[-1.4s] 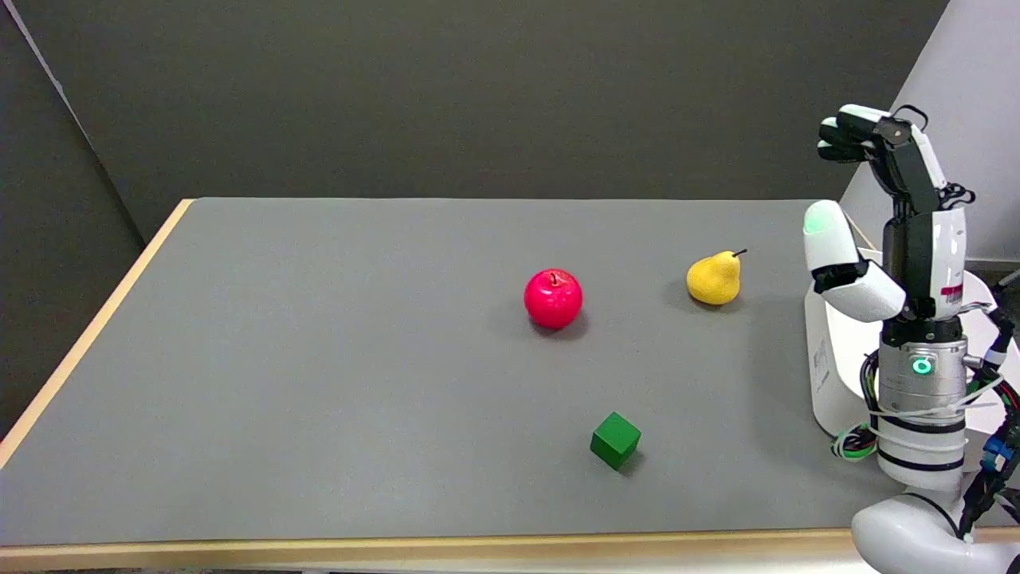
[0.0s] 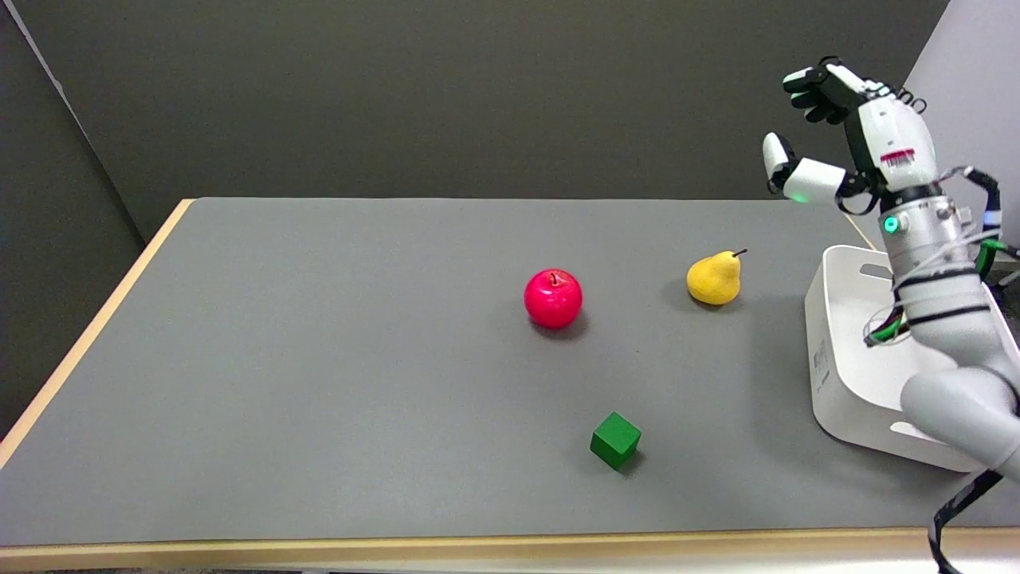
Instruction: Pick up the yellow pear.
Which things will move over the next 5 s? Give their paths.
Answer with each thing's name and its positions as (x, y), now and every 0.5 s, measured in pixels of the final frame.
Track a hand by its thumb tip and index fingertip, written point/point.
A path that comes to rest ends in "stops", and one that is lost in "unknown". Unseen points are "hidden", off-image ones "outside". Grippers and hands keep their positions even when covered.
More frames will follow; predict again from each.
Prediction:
five-fingered robot hand: (771, 137)/(786, 83) (754, 157)/(764, 109) (728, 213)/(733, 170) (723, 235)/(731, 197) (715, 249)/(724, 214) (696, 257)/(706, 222) (691, 266)/(700, 232) (693, 280)/(701, 243) (695, 293)/(703, 254) (696, 293)/(705, 247) (697, 292)/(706, 241)

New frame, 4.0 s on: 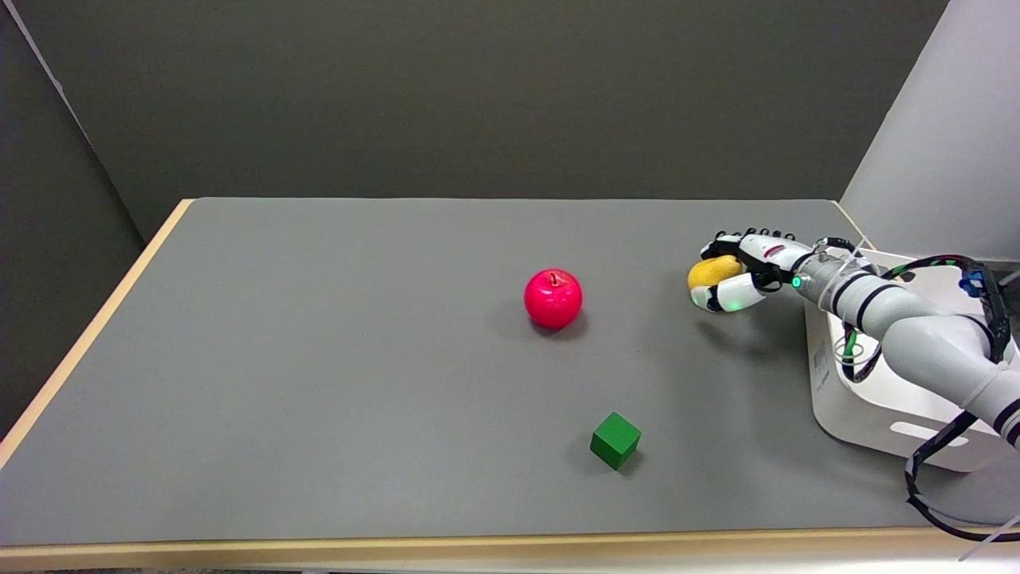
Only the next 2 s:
yellow pear: (714, 277) (711, 271) (707, 265) (710, 244) (739, 166)
five-fingered robot hand: (695, 293)/(703, 254) (696, 293)/(705, 247) (697, 292)/(706, 241) (702, 277)/(714, 219) (722, 204)/(746, 136)

